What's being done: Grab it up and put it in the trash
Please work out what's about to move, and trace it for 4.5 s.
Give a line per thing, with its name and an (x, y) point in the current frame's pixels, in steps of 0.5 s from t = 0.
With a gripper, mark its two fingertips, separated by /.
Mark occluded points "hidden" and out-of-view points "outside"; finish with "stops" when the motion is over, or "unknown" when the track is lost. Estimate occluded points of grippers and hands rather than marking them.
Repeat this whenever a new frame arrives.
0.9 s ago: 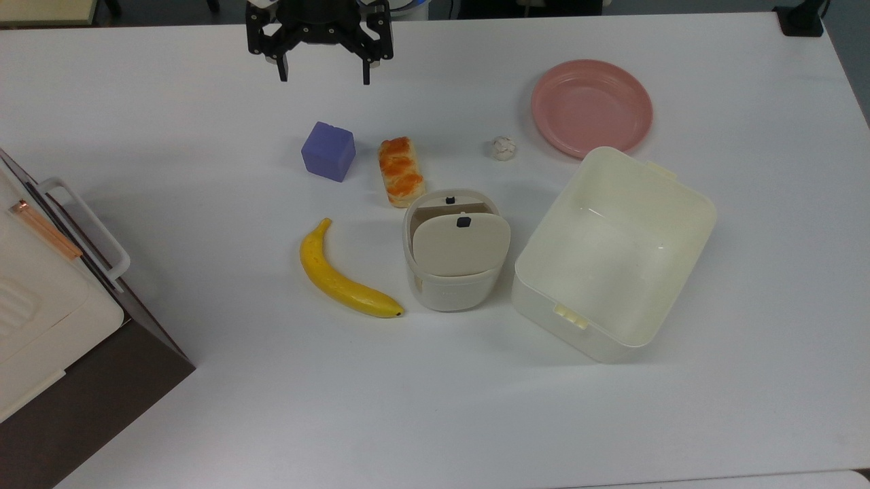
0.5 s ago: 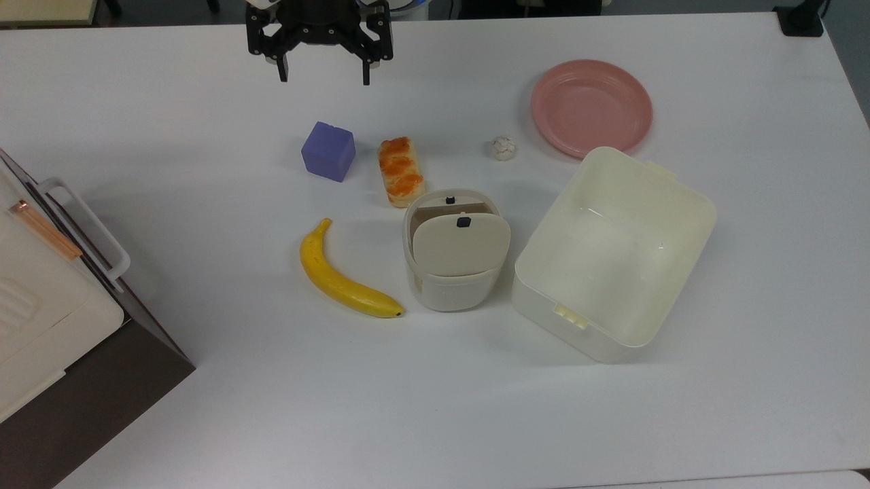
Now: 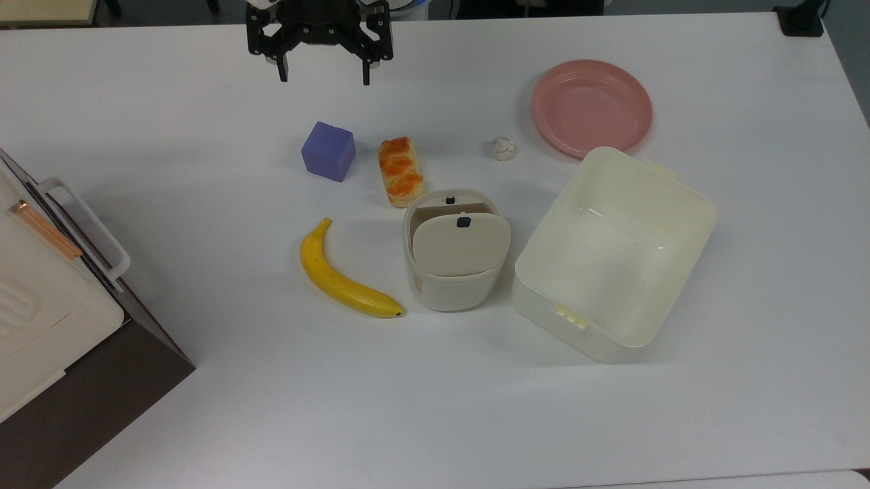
crumpled white paper ball: (503, 148) (503, 148) (503, 148) (503, 148) (503, 148) (503, 148) (510, 147) (506, 145) (470, 170) hidden
gripper: (287, 78)/(361, 80) (288, 78)/(362, 80) (368, 89)/(437, 83) (446, 107)/(507, 100) (470, 130)/(523, 121) (486, 147)/(524, 139) (503, 147)/(519, 143) (506, 143)/(522, 139) (449, 156)/(471, 153) (432, 219)/(475, 217)

